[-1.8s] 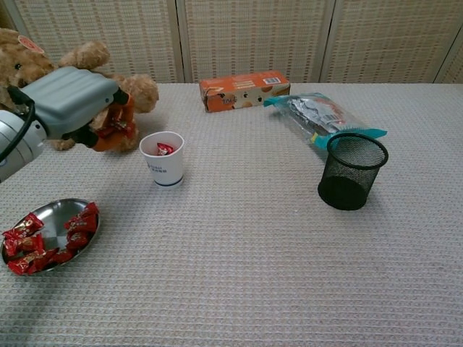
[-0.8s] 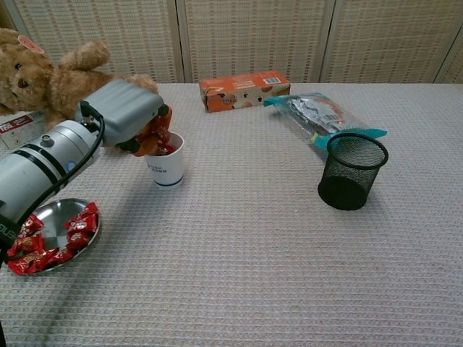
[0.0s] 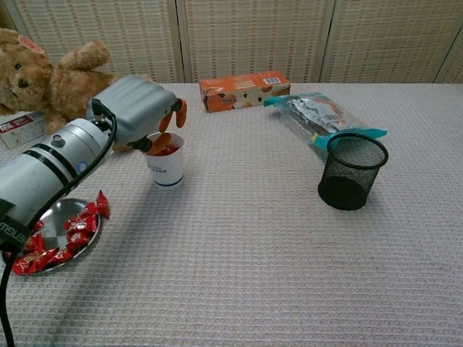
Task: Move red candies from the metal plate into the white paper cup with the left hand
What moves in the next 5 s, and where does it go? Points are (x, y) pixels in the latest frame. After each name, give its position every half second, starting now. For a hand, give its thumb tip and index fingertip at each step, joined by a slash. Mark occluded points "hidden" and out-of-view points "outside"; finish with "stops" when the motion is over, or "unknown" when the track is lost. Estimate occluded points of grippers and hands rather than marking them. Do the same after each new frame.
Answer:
round metal plate: (51, 236) (51, 236) (51, 236) (48, 237) (44, 240) (42, 240) (41, 247) (40, 259) stops
red wrapped candy: (103, 205) (103, 205) (103, 205) (101, 206) (100, 212) (102, 218) (103, 222) (103, 224) (104, 195) (120, 140) (150, 138)
red wrapped candy: (78, 239) (78, 239) (78, 239) (76, 240) (71, 241) (69, 243) (70, 246) (71, 251) stops
red wrapped candy: (60, 257) (60, 257) (60, 257) (60, 257) (58, 258) (55, 259) (58, 265) (64, 275) stops
red wrapped candy: (82, 225) (82, 225) (82, 225) (80, 226) (76, 227) (74, 228) (70, 233) (64, 240) stops
robot hand with orange fingertips: (170, 136)/(180, 126) (106, 178)/(137, 139) (94, 211)/(124, 167) (102, 216)/(129, 176) (97, 218)/(120, 186) (96, 217)/(113, 199) (98, 220)/(106, 211) (98, 224)/(101, 215) (98, 197)/(100, 188) (114, 142)/(114, 133) (144, 141)/(155, 118)

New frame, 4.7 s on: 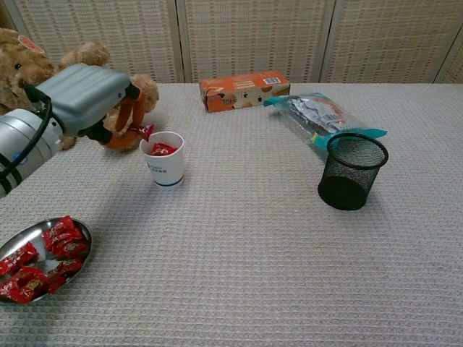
red wrapped candy: (143, 132) (155, 143) stops
red wrapped candy: hidden hidden hidden hidden hidden hidden hidden hidden hidden (75, 142) (147, 133)
robot hand with orange fingertips: (137, 133)/(137, 124) (150, 146)/(168, 113) (46, 189)/(75, 148) outside outside outside outside outside outside (73, 148)/(78, 137) (142, 138)/(148, 126)

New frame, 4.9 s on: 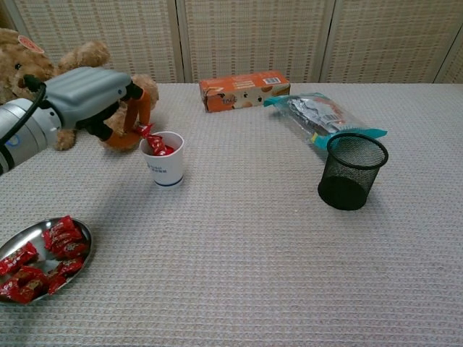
red wrapped candy: (143, 130) (159, 142) (167, 144) stops
red wrapped candy: (71, 250) (71, 250) (71, 250) (71, 250) (71, 250) (63, 255) (50, 263) (39, 251) (30, 227) (101, 155) (149, 132)
red wrapped candy: (64, 275) (64, 275) (64, 275) (64, 275) (64, 275) (67, 271) (70, 264) (72, 258) (74, 254) stops
red wrapped candy: (64, 239) (64, 239) (64, 239) (64, 239) (64, 239) (57, 244) (46, 249) (44, 248) (48, 246) stops
robot hand with orange fingertips: (139, 135)/(144, 124) (150, 146)/(161, 132) (144, 151)/(164, 124) (80, 205)/(112, 165) (26, 279)/(70, 227) (48, 274)/(76, 241) (49, 274)/(61, 256) (46, 258)/(55, 242) (43, 232)/(53, 216) (107, 160)/(114, 150) (152, 138)/(157, 127)

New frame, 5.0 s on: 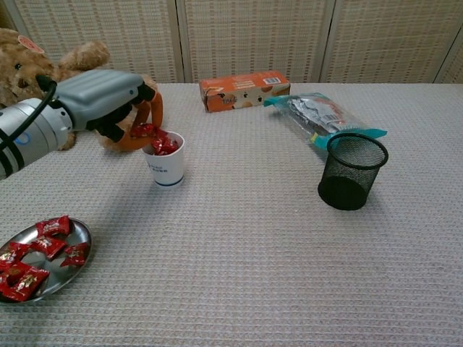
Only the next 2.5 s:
red wrapped candy: (148, 132) (157, 132) (163, 135) (168, 137) stops
robot hand with orange fingertips: (152, 138)/(157, 127) (160, 137)/(164, 127) (165, 140)/(173, 128) (168, 141)/(181, 125) (160, 138)/(176, 119) (124, 134)/(151, 100)

